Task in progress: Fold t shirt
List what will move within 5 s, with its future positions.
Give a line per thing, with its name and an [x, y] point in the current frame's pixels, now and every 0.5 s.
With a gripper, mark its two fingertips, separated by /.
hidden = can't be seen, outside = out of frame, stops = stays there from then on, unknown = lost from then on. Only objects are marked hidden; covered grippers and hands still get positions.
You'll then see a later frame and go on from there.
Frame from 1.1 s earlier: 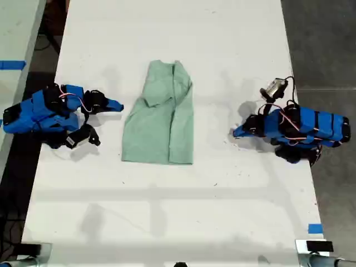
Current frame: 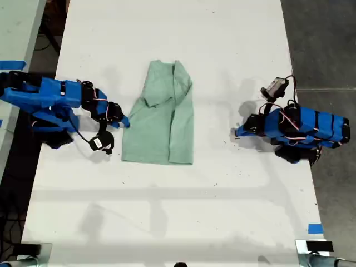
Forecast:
light green t-shirt: [162, 116] [161, 116] [163, 115] [167, 114] stops
robot's left gripper: [123, 125]/[128, 125] [127, 129]/[128, 129] [139, 123]/[139, 123] [165, 124]/[166, 124] [169, 126]/[172, 127] [167, 118]/[169, 118] [156, 114]/[156, 114] [134, 116]/[134, 116] [126, 115]/[126, 114] stops

